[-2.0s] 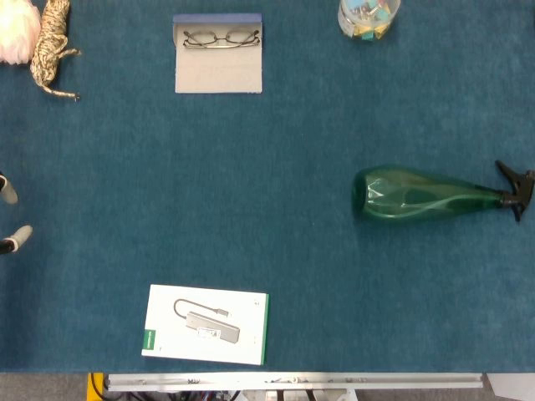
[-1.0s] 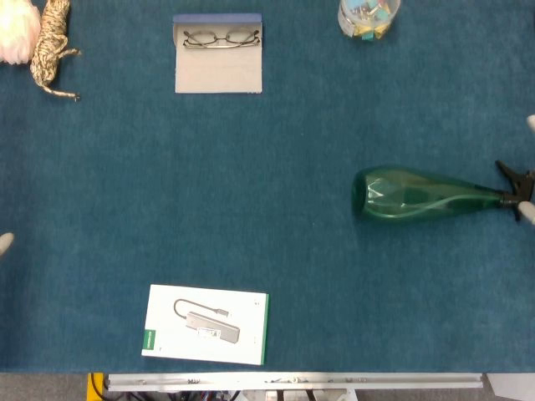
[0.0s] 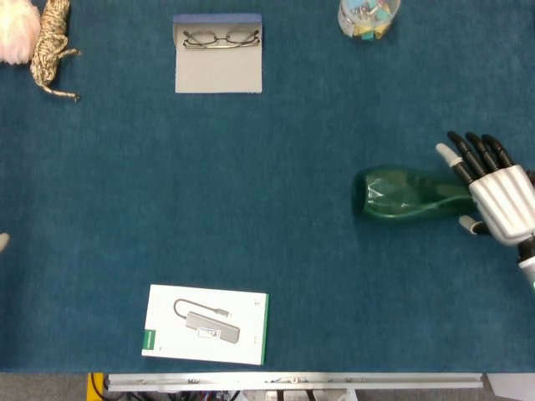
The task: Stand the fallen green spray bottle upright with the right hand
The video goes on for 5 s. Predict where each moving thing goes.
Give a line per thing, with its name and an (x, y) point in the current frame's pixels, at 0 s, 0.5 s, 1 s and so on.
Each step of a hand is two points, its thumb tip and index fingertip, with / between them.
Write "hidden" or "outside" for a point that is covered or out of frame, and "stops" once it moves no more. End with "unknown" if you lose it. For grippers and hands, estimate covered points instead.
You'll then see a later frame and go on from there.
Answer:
green spray bottle: (435, 195) (435, 185) (445, 159) (445, 155) (444, 156) (444, 156) (444, 156) (453, 168) (475, 191) (500, 202) (522, 206)
right robot hand: (461, 219)/(438, 146) (458, 208)/(437, 133) (475, 168)/(466, 88) (465, 178)/(457, 94) (452, 169)/(424, 108) (429, 141)/(389, 105) (404, 141)/(364, 121) (399, 172)/(359, 160) (419, 214)/(376, 207) (453, 238)/(410, 231) (488, 243)/(443, 233)

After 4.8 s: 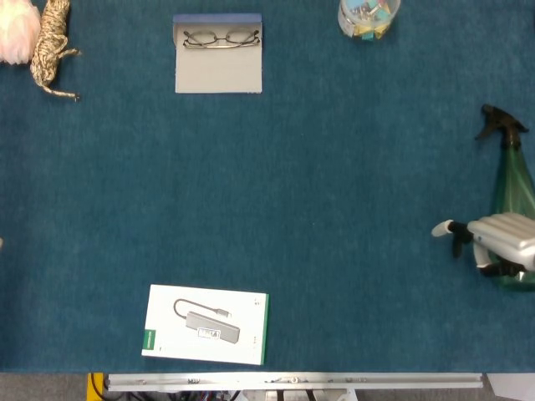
green spray bottle: (517, 206) (532, 207) (533, 203) (533, 199) (533, 196) stops
right robot hand: (478, 242)/(434, 233) (507, 244)/(462, 233) (530, 238)/(496, 225) (533, 228)/(526, 214) outside (533, 244)/(481, 220) (527, 221)/(487, 182) outside outside outside outside

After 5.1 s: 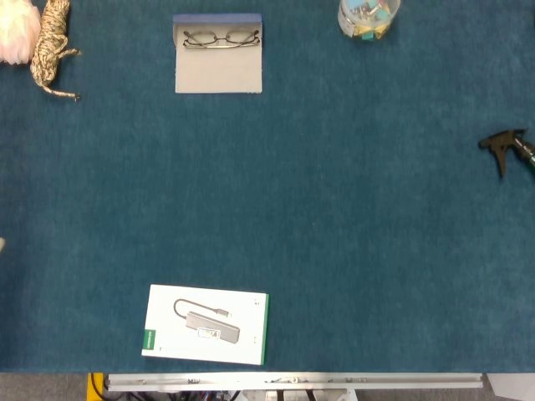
green spray bottle: (533, 195) (533, 195) (533, 197) (530, 200) (516, 210) (508, 218) (507, 221) (507, 221) (507, 221) (506, 224) (505, 225)
right robot hand: outside outside outside (510, 163)/(497, 85) (474, 182)/(456, 107) (460, 200)/(436, 124) (470, 217)/(443, 135) (525, 259)/(492, 173) (533, 261)/(510, 175) stops

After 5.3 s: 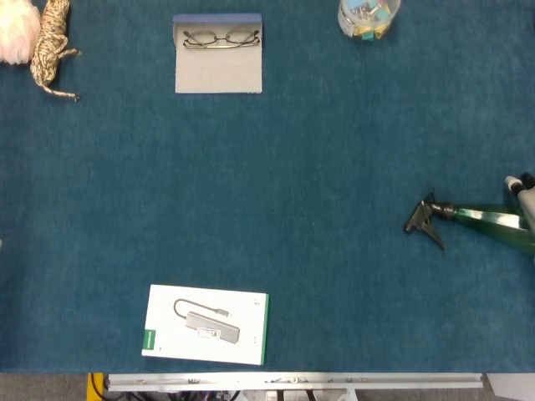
green spray bottle: (505, 226) (503, 226) (501, 222) (484, 207) (427, 172) (390, 159) (370, 149) (371, 135) (371, 131) (375, 136) (381, 138)
right robot hand: (533, 262)/(508, 180) (532, 261)/(501, 185) (529, 259)/(501, 190) (511, 246)/(487, 178) (444, 210)/(426, 146) (392, 194)/(385, 128) (359, 182)/(361, 115) (357, 170)/(362, 104) (356, 165)/(364, 101) (359, 171)/(366, 102) (371, 174)/(383, 94)

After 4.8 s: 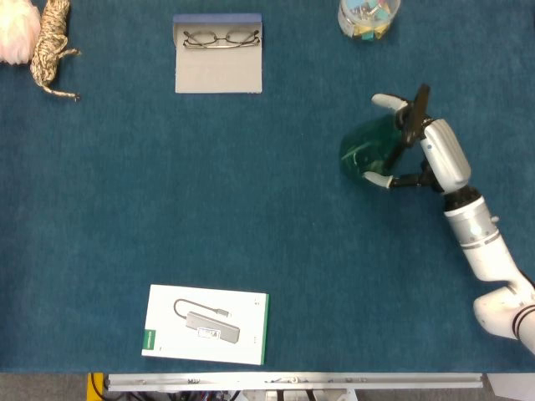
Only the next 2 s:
right robot hand: (365, 175)/(374, 99) (389, 173)/(411, 87) (442, 172)/(487, 84) (527, 158)/(533, 79) outside

